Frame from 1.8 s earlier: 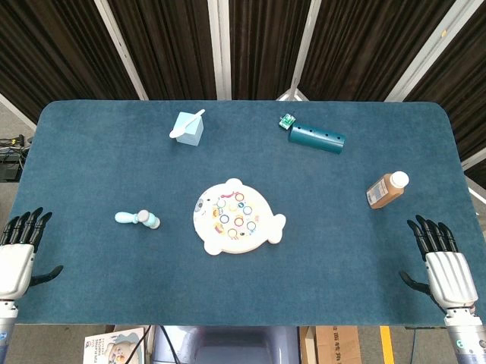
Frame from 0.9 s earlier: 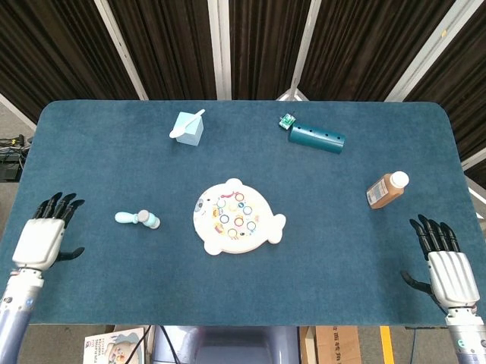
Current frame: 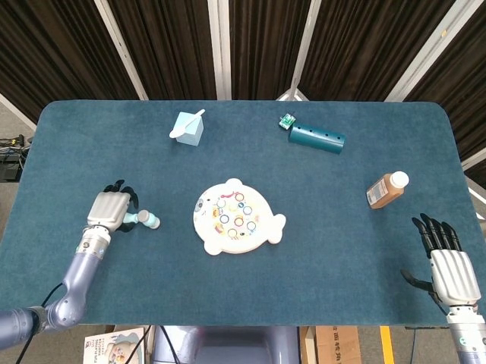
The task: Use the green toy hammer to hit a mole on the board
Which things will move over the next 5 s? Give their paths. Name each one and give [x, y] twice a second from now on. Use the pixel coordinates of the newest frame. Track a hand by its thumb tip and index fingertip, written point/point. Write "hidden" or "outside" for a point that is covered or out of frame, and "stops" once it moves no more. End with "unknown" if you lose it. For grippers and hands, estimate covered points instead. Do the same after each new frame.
light green toy hammer: [139, 219] [139, 219] [139, 219] [139, 219] [141, 215] [146, 206] [157, 197] [184, 183] [205, 184] [213, 188] [212, 191]
left robot hand: [133, 225]/[137, 207] [140, 223]/[143, 209] [141, 223]/[144, 209] [142, 222]/[145, 209] [144, 219]/[147, 206] [148, 212]/[150, 198] [159, 203]/[162, 188] [184, 190]/[188, 173] [205, 191]/[210, 174] [213, 195]/[219, 180] [212, 197]/[218, 183]

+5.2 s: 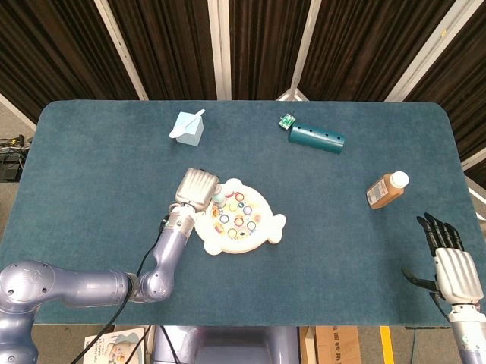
light green toy hammer: [212, 193] [220, 187] [225, 191] [225, 194] [224, 190] [181, 194] [144, 205] [139, 214] [140, 218] stops
left robot hand: [211, 199]/[217, 184] [219, 195]/[227, 180] [224, 199]/[231, 184] [224, 201]/[231, 187] [223, 198]/[230, 184] [181, 201]/[186, 186] [145, 212]/[147, 195] [140, 221]/[143, 204] [141, 226]/[144, 209] stops

